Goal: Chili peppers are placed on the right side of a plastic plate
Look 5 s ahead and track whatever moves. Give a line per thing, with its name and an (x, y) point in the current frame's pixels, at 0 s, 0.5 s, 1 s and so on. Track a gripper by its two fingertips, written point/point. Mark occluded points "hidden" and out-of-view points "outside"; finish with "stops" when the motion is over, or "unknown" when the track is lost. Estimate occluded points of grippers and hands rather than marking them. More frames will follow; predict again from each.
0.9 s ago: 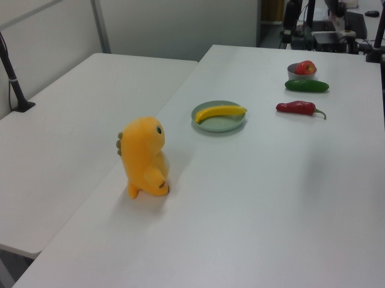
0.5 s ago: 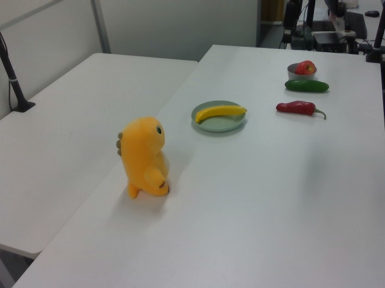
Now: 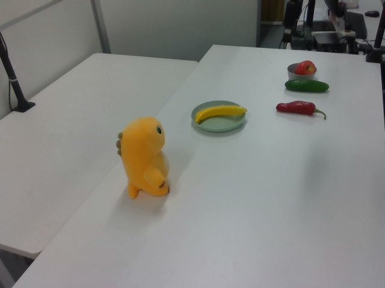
red chili pepper: (298, 108) (298, 108) (298, 108) (298, 108) (298, 108) (298, 108) (298, 108) (298, 107) (298, 107) (296, 97) (281, 77)
gripper: (291, 33)/(286, 41) (293, 27)/(291, 36) (302, 21)/(300, 31) (302, 42)/(300, 53) (304, 74)/(303, 87) (302, 90)/(301, 103) (303, 97)/(302, 109) (303, 103)/(302, 110) (303, 104)/(303, 109) (302, 99)/(301, 104) (289, 72)/(288, 77)

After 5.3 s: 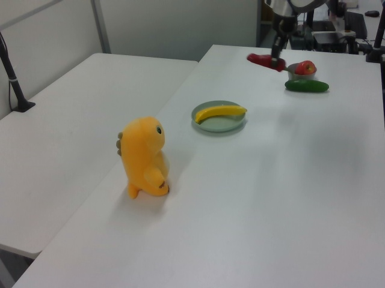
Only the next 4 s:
red chili pepper: (269, 62) (241, 70) (230, 81) (225, 88) (226, 94) stops
gripper: (275, 62)/(273, 66) (247, 70)/(244, 75) (236, 80)/(234, 85) (231, 85)/(229, 91) (231, 81)/(225, 93) (231, 57)/(224, 71) (268, 21)/(258, 30) (311, 8)/(298, 13) (318, 18)/(308, 24)

